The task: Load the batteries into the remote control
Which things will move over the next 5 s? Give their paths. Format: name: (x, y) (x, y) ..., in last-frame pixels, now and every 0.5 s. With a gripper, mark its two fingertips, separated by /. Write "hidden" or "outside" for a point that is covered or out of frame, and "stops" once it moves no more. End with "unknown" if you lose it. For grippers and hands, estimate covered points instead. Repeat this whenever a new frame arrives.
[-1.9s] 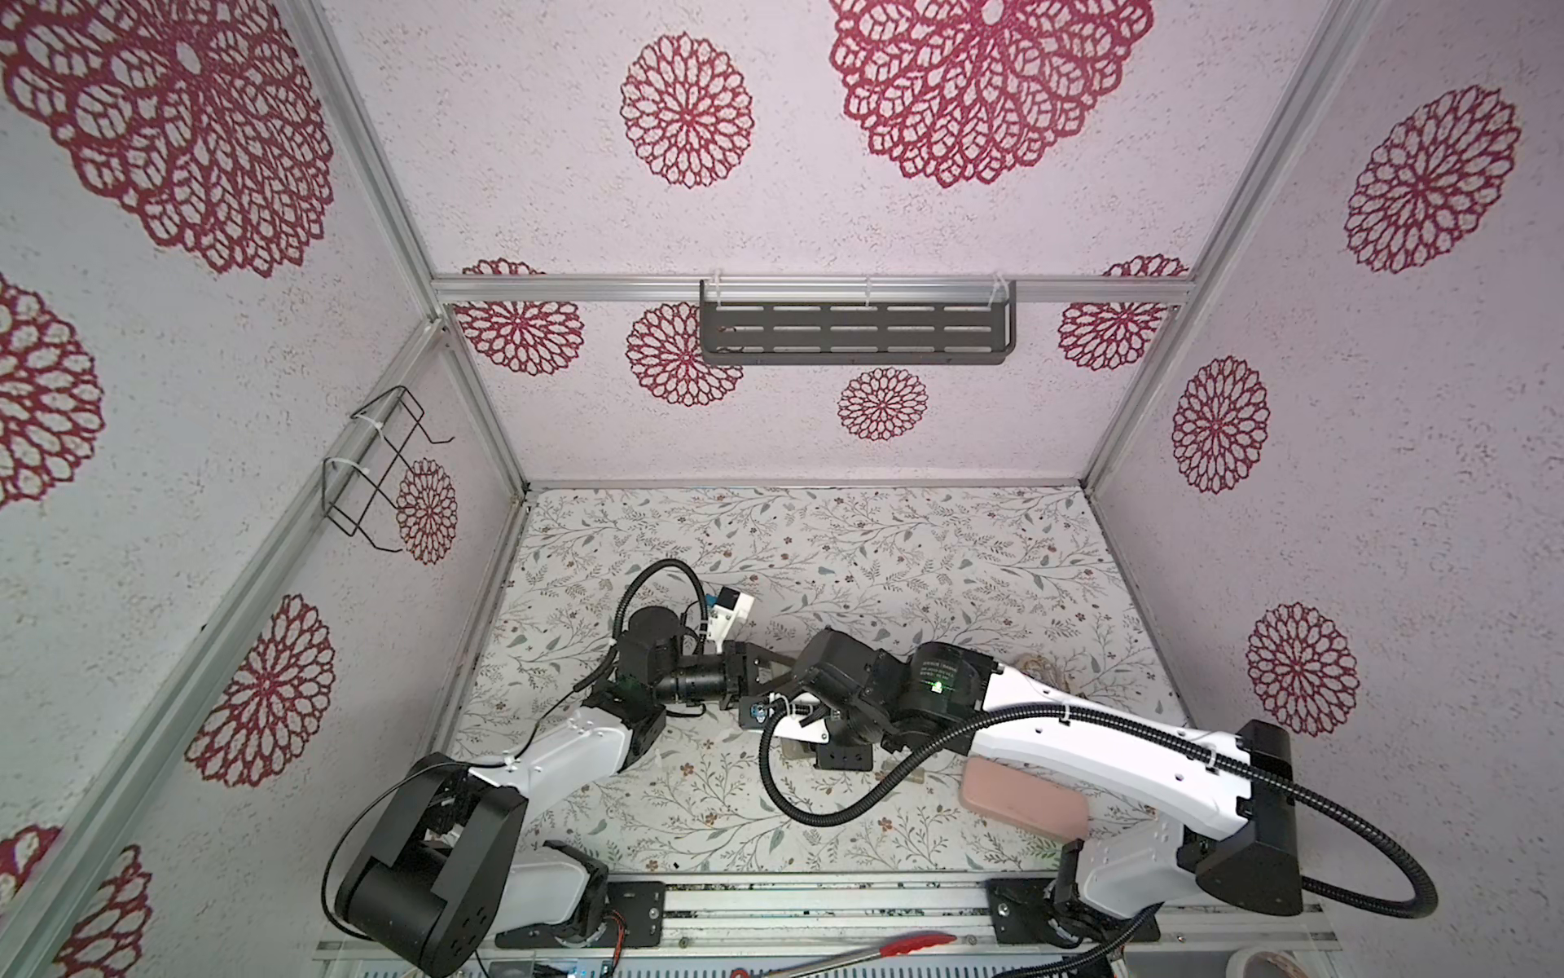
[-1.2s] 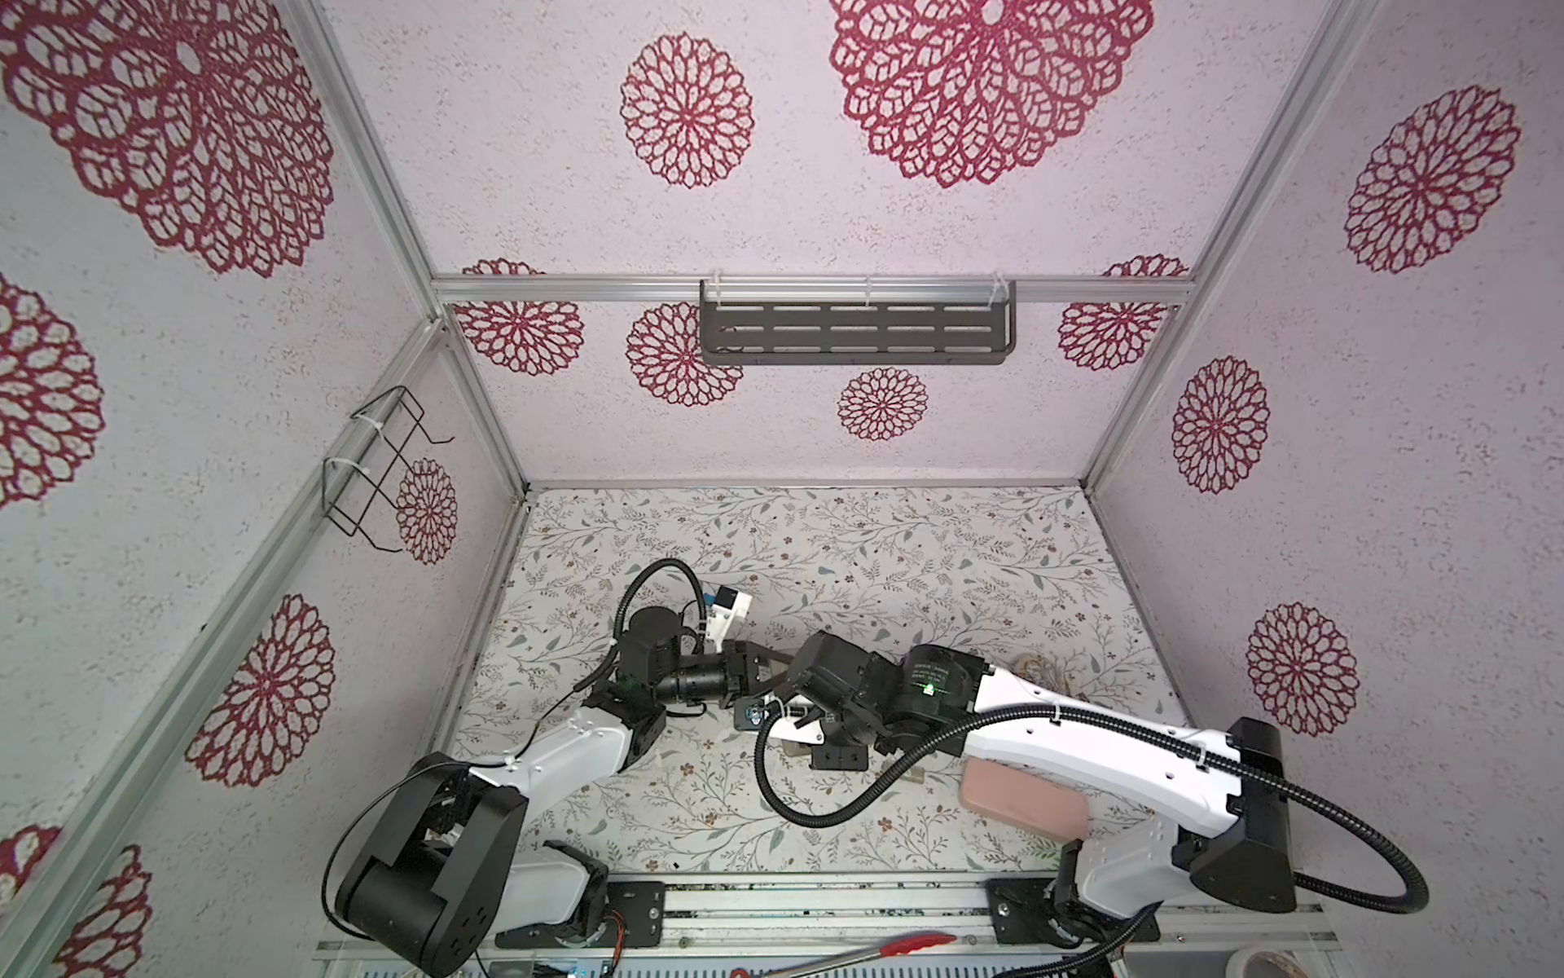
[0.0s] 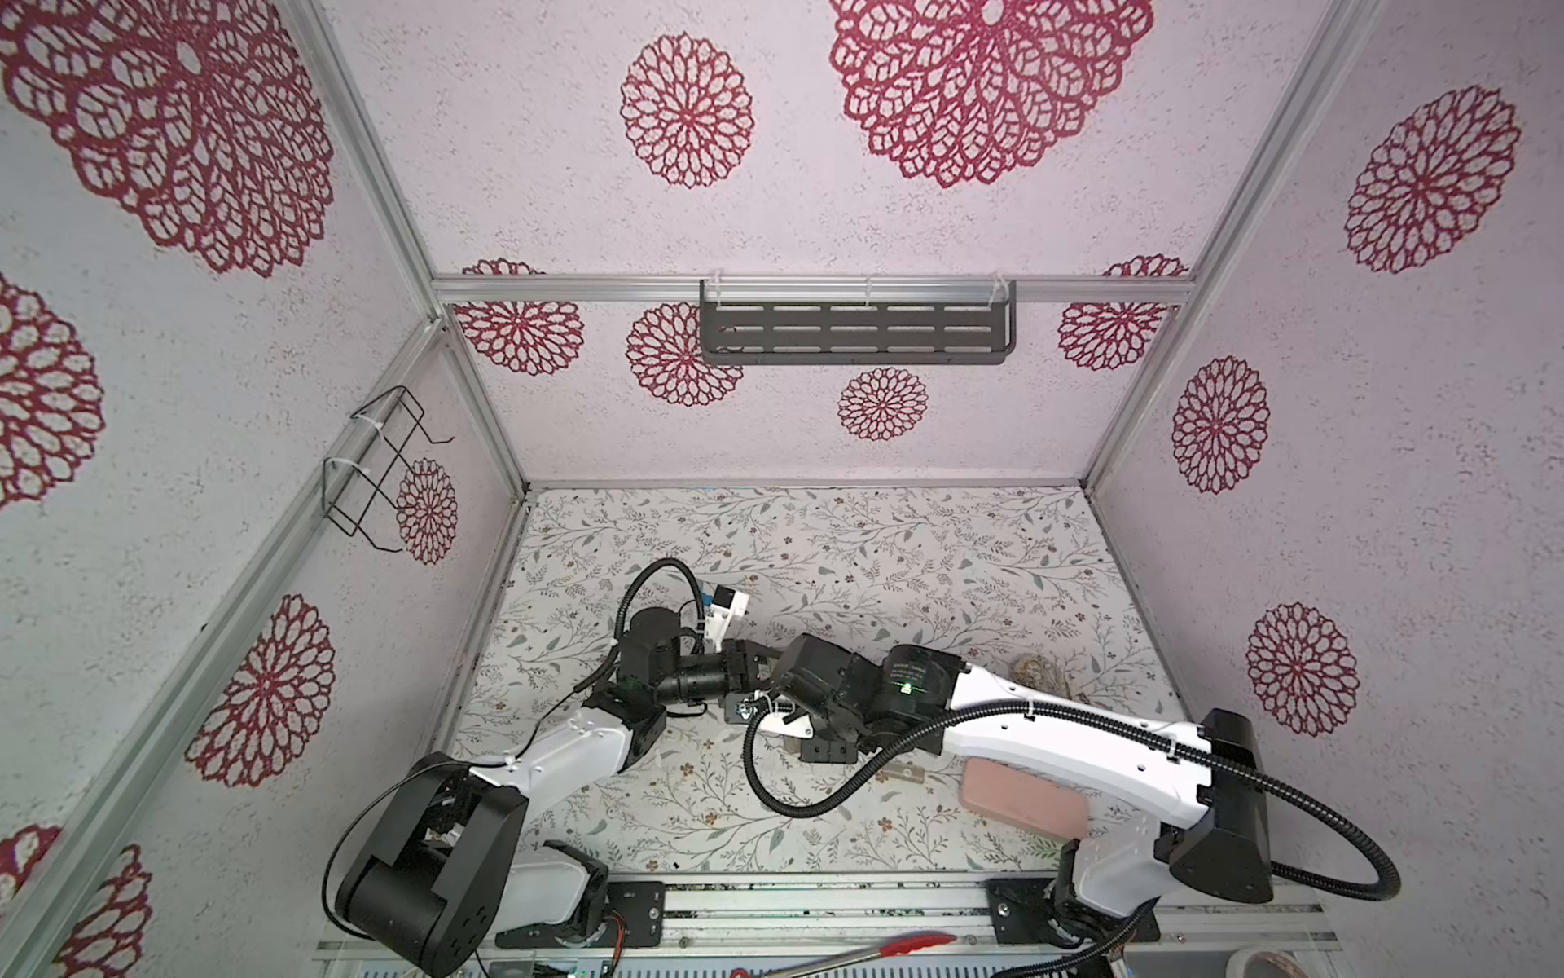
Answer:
grey remote control: (792, 709) (790, 711) (787, 711) (767, 704) (755, 704) (772, 709) (782, 731) stops
orange battery: hidden hidden hidden (765, 702) (758, 704) (777, 709) (787, 733) (787, 744) stops
robot's left gripper: (796, 670)/(801, 666) (797, 674)/(801, 670) (794, 672)/(798, 668) (757, 664)/(762, 659) (741, 666)/(746, 661) (764, 674)/(772, 669) (777, 700)/(785, 696) (777, 712)/(786, 707) (773, 718)/(788, 710) (761, 717)/(791, 701) (733, 690)/(775, 681)
robot's right gripper: (799, 718)/(799, 715) (798, 712)/(798, 709) (790, 711)/(793, 691) (840, 743)/(868, 694) (866, 754)/(899, 731) (878, 777)/(903, 765) (873, 768)/(888, 760) (878, 768)/(890, 764) (882, 769)/(888, 766) (880, 757)/(883, 756) (852, 693)/(854, 692)

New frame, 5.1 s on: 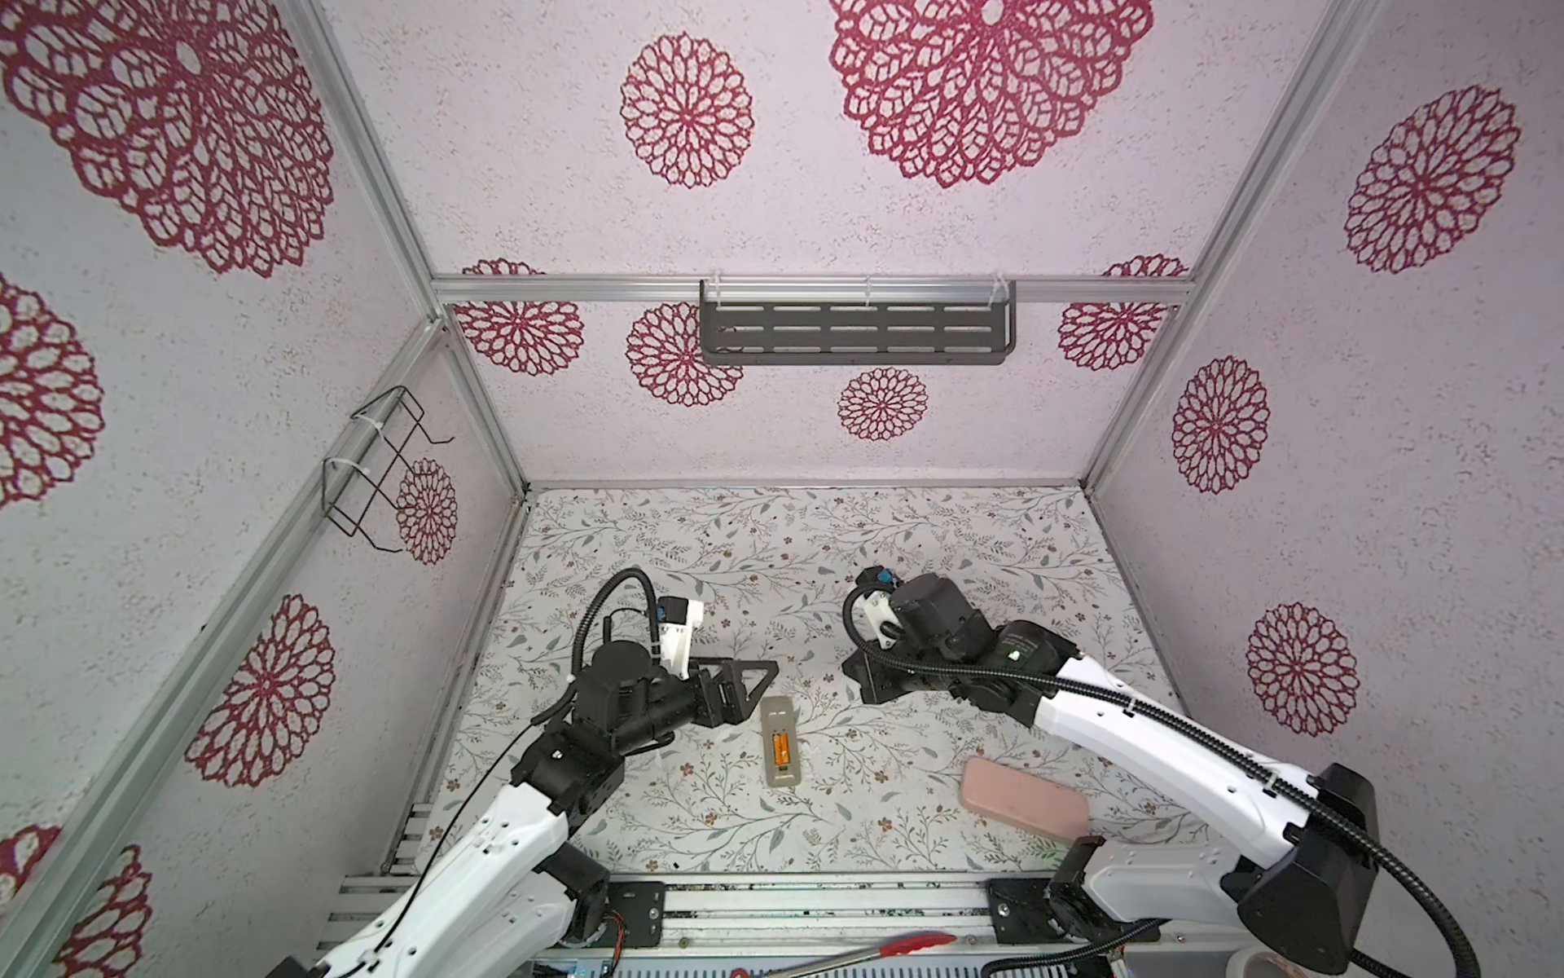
robot's left gripper: (735, 664)/(777, 668) (750, 605)/(802, 639) (789, 580)/(835, 622) (794, 578)/(835, 619) (805, 577)/(845, 623) (825, 579)/(853, 619) (830, 595)/(848, 620) (832, 600)/(842, 615) (831, 601)/(833, 603) (766, 604)/(768, 605) (722, 633)/(724, 634)
robot's right gripper: (845, 668)/(847, 667) (851, 584)/(851, 584) (845, 572)/(845, 572) (845, 582)/(845, 582) (840, 583)/(839, 584) (841, 588)/(840, 589) (839, 591)/(838, 592) (840, 590)/(835, 597) (841, 590)/(836, 597) (857, 583)/(865, 590) (904, 637)/(937, 633)

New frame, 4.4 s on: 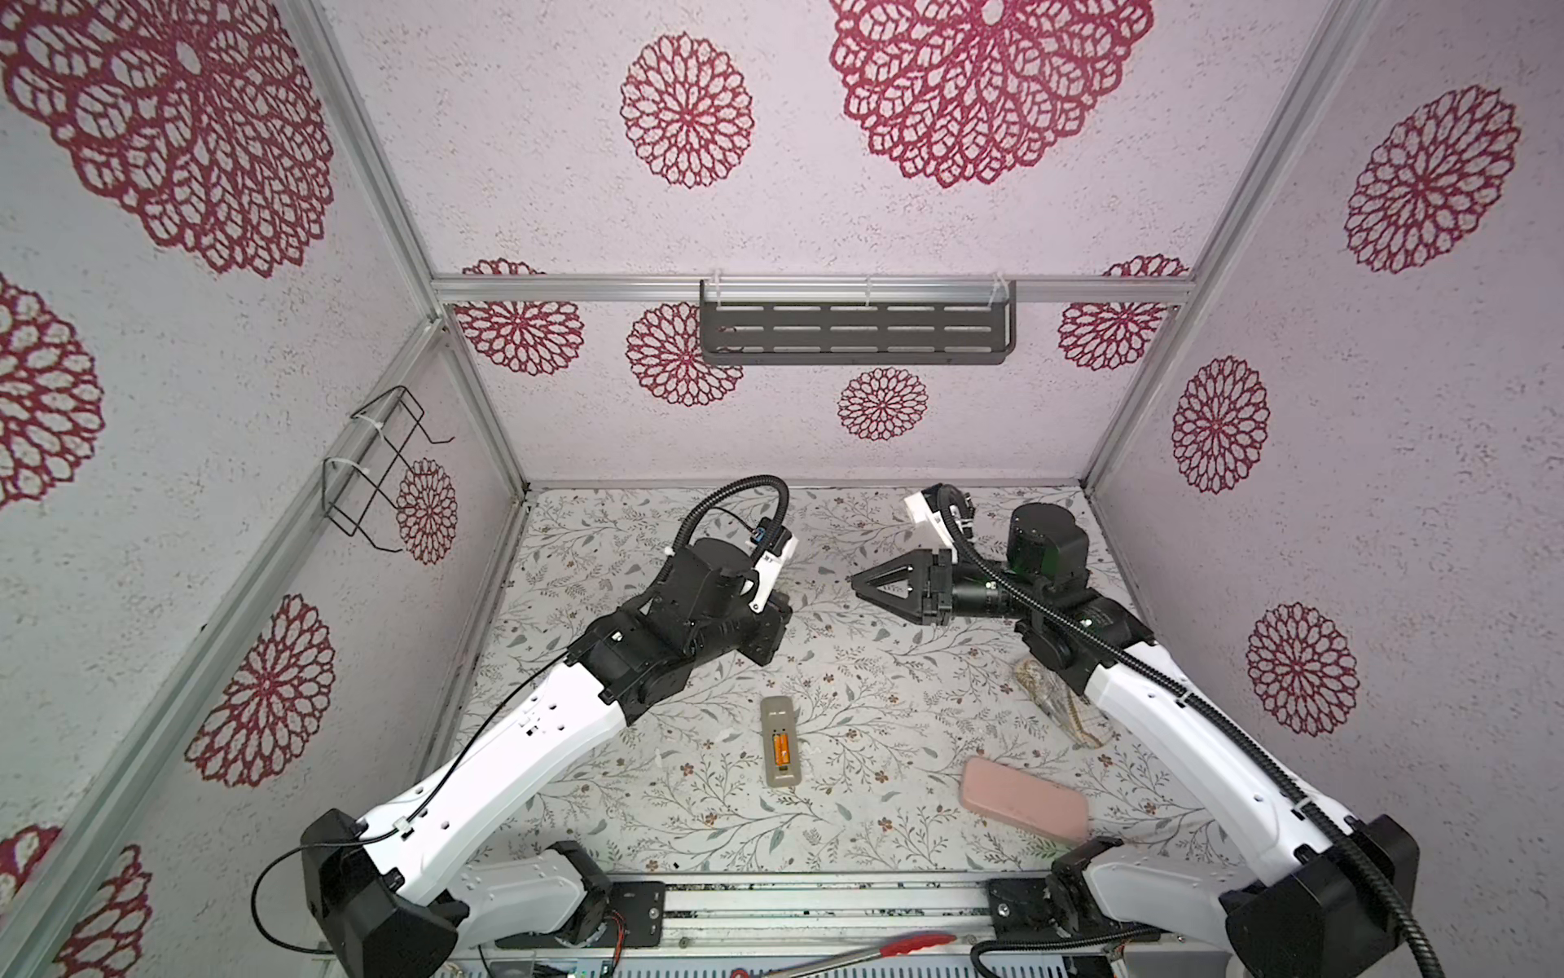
grey battery cover: hidden hidden hidden hidden hidden (760, 660) (760, 660) (760, 660) (783, 662) (792, 670) (794, 672)
robot's left gripper: (782, 600)/(784, 601) (720, 631)/(722, 632) (740, 649)/(742, 650) (746, 650)/(751, 653) (765, 656)/(780, 661) (719, 642)/(758, 641) (732, 649)/(772, 640) (753, 652)/(793, 646) (788, 649)/(828, 643) (825, 661)/(864, 658) (761, 615)/(799, 608)
robot's right gripper: (853, 582)/(857, 590) (899, 633)/(930, 630) (919, 633)/(955, 628) (918, 630)/(955, 624) (919, 629)/(957, 623) (915, 648)/(959, 645) (893, 668)/(941, 668) (889, 665)/(938, 663) (896, 664)/(944, 662) (910, 666)/(960, 664) (887, 661)/(934, 648)

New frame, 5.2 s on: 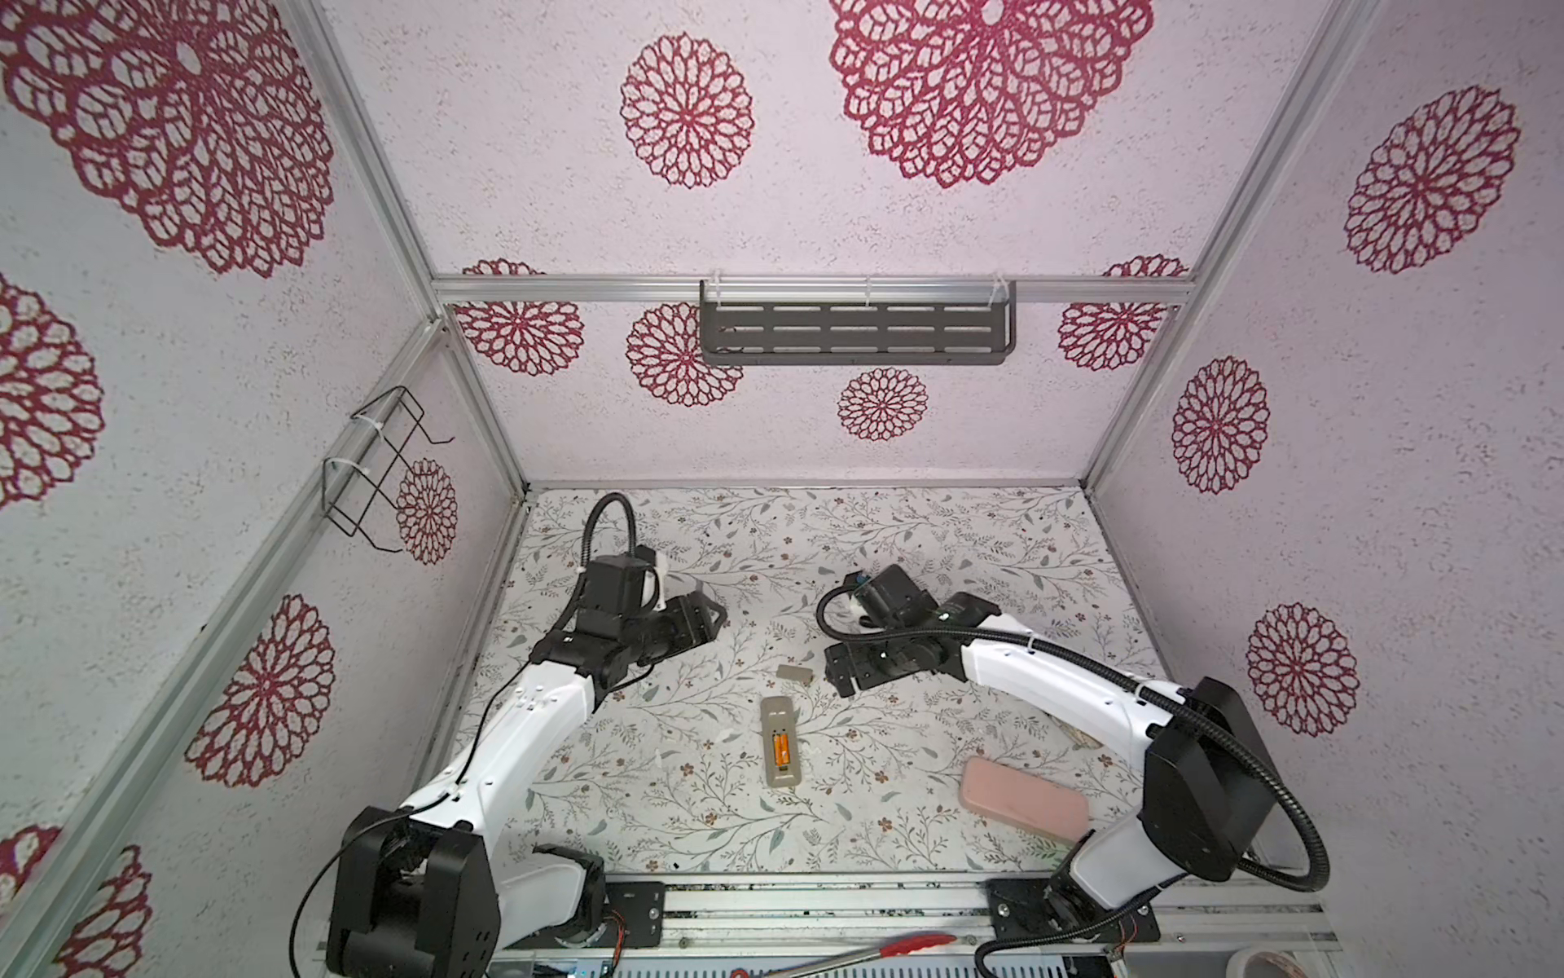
grey remote control: (779, 741) (779, 741) hidden hidden (762, 628) (755, 632) (747, 633) (738, 639) (722, 650) (714, 654) (710, 654)
orange battery: (782, 751) (782, 751) hidden hidden (762, 633) (754, 637) (748, 637) (740, 642) (723, 652) stops
robot's left gripper: (688, 630)/(724, 613) (650, 627)/(678, 600) (646, 620)/(671, 593) (648, 621)/(674, 595) (694, 630)/(726, 607) (731, 615)/(756, 599) (741, 608)/(751, 602) (737, 608)/(746, 603) (708, 617)/(717, 611) stops
robot's right gripper: (827, 676)/(883, 658) (748, 731)/(806, 710) (765, 763)/(813, 745) (778, 762)/(807, 750) (765, 687)/(794, 676) (742, 662)/(769, 651) (736, 663)/(762, 652) (728, 671)/(763, 650) (773, 683)/(811, 651) (798, 695)/(829, 663) (800, 697)/(822, 665)

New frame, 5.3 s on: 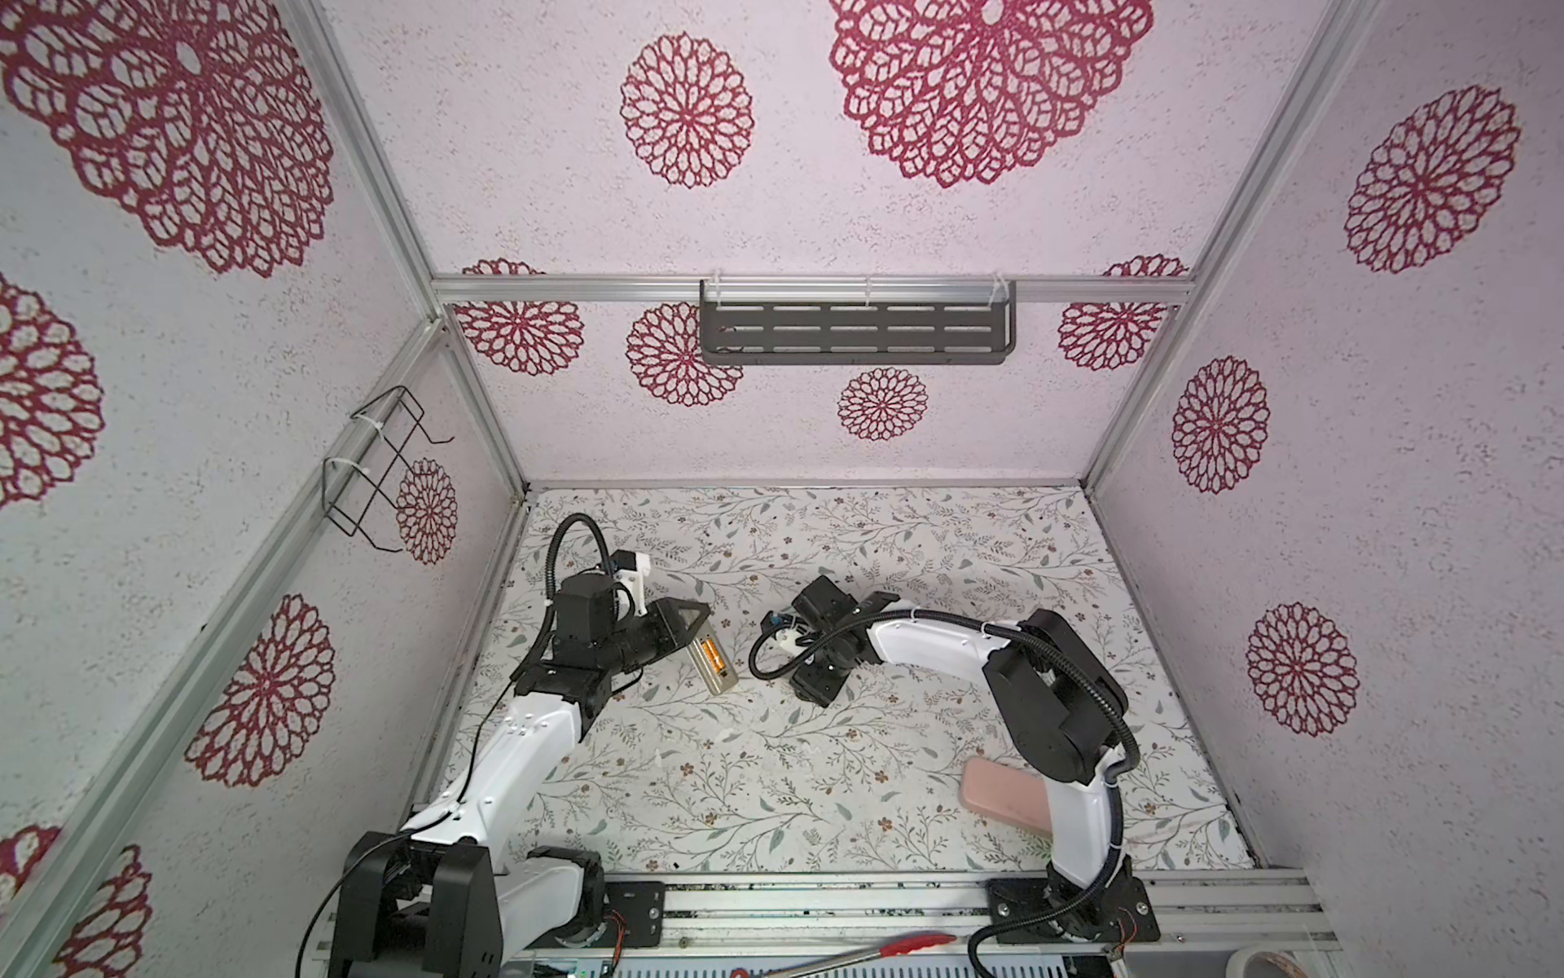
robot's right gripper: (801, 696)/(820, 667) (804, 692)/(816, 672) (803, 692)/(816, 670) (800, 687)/(808, 672) (804, 690)/(811, 678) (786, 687)/(797, 677) (744, 660)/(756, 651) (734, 660)/(746, 650) stops

